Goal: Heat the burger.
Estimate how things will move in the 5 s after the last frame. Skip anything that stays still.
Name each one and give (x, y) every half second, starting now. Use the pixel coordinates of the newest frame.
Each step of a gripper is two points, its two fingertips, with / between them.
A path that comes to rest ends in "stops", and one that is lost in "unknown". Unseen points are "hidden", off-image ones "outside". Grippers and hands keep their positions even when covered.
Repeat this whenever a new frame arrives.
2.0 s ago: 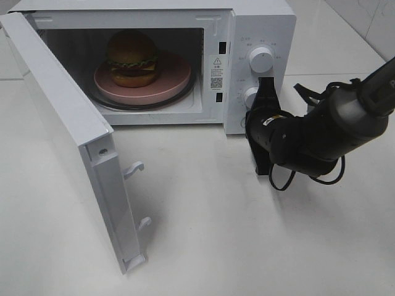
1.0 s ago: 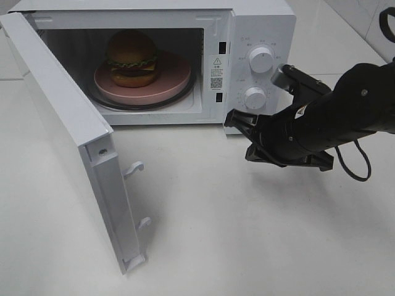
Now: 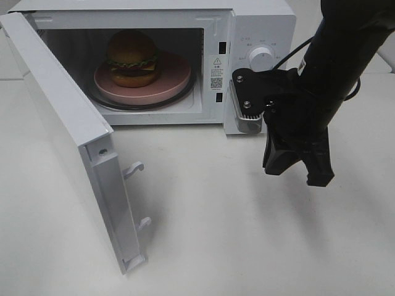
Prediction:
pink plate: (143, 76) (143, 76) (143, 76) (143, 76) (143, 76) (143, 76) (145, 76) (147, 76) (148, 80) (144, 88) (143, 94)
burger: (132, 59) (132, 59) (132, 59) (132, 59) (132, 59) (133, 58) (135, 58) (137, 58) (138, 60) (133, 67) (131, 73)
right gripper: (262, 114)/(269, 169) (242, 88)/(257, 137) (211, 73)/(227, 126) (174, 68)/(188, 121) (158, 69)/(167, 120) (156, 70)/(162, 114) (158, 73)/(164, 104) (162, 78)/(165, 97) (165, 85)/(167, 96) (167, 90)/(169, 101) (172, 95)/(175, 108)

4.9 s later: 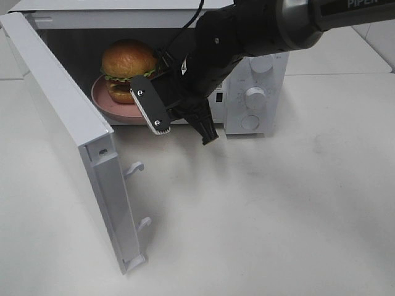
pink plate: (143, 94) (144, 96) (164, 106) (200, 120) (250, 128) (316, 127) (381, 126) hidden hidden hidden hidden
burger: (131, 72) (131, 75) (150, 82) (183, 92) (230, 97) (301, 93) (372, 88) hidden hidden hidden hidden
right gripper: (170, 94)/(173, 107) (178, 99)/(181, 111) (205, 110)/(207, 122) (247, 134)/(246, 146) (272, 154)/(264, 165) outside outside outside (389, 151)/(392, 166) (388, 154)/(391, 170) (387, 160)/(390, 175)

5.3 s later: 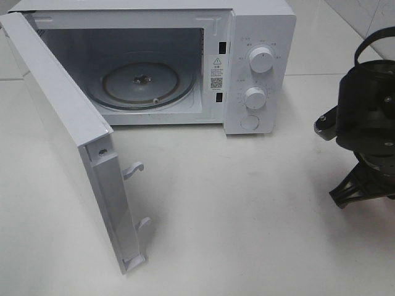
right gripper: (386, 163)/(389, 179) (386, 185)/(389, 200) (390, 203)/(392, 219) (390, 203)/(391, 223) (389, 203)/(390, 227) (390, 196)/(389, 227) (392, 183)/(388, 226) (393, 176)/(388, 225) outside outside outside

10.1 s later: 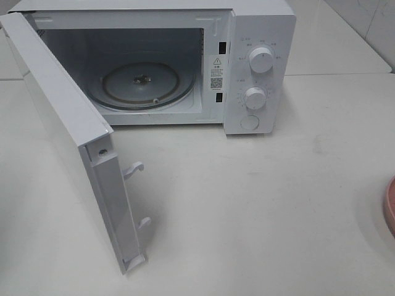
white microwave door: (74, 134) (74, 134) (74, 134) (76, 134) (99, 121) (111, 106) (118, 92) (125, 78) (127, 75) stops
left gripper: outside outside outside (43, 113)/(45, 120) (69, 107)/(71, 114) (98, 97)/(101, 103) (127, 86)/(131, 91) (156, 75)/(161, 79) (172, 89)/(177, 95) (184, 109)/(190, 118) (180, 129)/(178, 140)

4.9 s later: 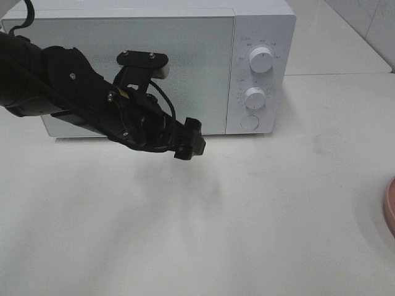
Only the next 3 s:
left gripper: (194, 125)/(200, 137) (123, 149)/(92, 155) (67, 168)/(5, 169) outside outside outside outside

